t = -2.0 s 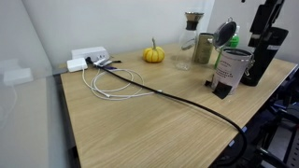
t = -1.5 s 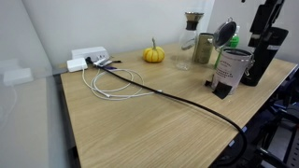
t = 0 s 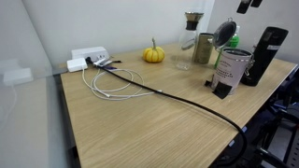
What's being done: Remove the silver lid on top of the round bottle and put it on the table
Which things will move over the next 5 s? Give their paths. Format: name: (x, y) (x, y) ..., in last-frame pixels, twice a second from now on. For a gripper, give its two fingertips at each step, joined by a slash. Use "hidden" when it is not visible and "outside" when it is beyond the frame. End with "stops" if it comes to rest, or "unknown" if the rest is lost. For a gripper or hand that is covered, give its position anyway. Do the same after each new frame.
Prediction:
gripper: (253, 6)/(241, 12) (248, 7)/(236, 12) (248, 7)/(236, 12) outside outside outside outside outside outside (206, 3)/(185, 5) (206, 6)/(185, 8)

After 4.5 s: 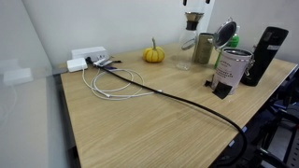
round silver lid: (194, 13) (194, 13) (194, 13) (194, 13) (194, 13) (194, 13) (194, 13) (194, 12) (195, 1) (192, 11) (189, 24)
gripper: (206, 3)/(185, 5) (206, 6)/(185, 8) (203, 7)/(187, 7) (197, 10)/(191, 11) (197, 16)/(190, 16) (194, 16)/(193, 16) (194, 15)/(193, 15) (195, 9)/(194, 9) outside outside (189, 20)/(188, 20)

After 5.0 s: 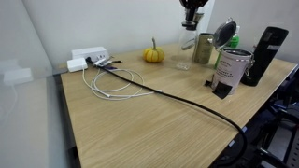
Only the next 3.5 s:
round silver lid: (189, 24) (188, 54) (180, 72) (177, 80) (174, 85) stops
gripper: (189, 20)/(188, 20) (189, 50)/(188, 50) (181, 68)/(180, 68) (177, 77)/(176, 77) (173, 80)/(173, 80) (176, 76)/(168, 81) (178, 55)/(163, 62) (181, 41)/(166, 48)

